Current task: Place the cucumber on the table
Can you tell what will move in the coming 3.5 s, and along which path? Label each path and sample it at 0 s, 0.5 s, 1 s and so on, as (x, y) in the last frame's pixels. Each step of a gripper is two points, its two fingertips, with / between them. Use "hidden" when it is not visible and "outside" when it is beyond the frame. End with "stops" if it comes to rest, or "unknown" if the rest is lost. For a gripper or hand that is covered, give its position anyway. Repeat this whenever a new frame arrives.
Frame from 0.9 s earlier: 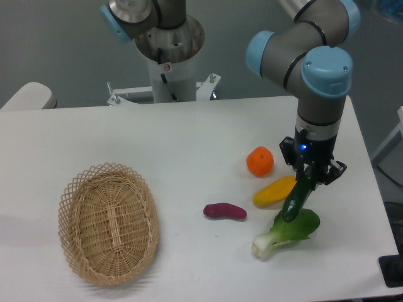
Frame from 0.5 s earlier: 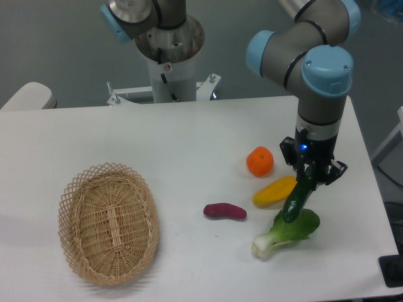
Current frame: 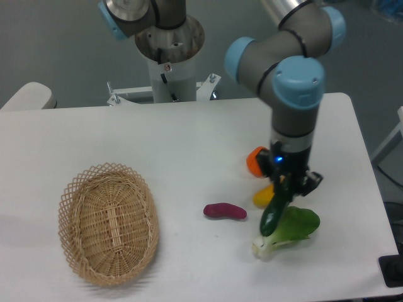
dark green cucumber: (278, 203) (231, 230) (200, 249) (195, 253) (196, 252) (200, 253) stops
gripper: (289, 197)/(281, 192) (239, 221)/(230, 218) (201, 240)/(192, 238) (202, 245)/(193, 244) (204, 242)/(193, 241) (220, 244)/(185, 241) (249, 247)/(209, 247) (340, 220)/(298, 208)

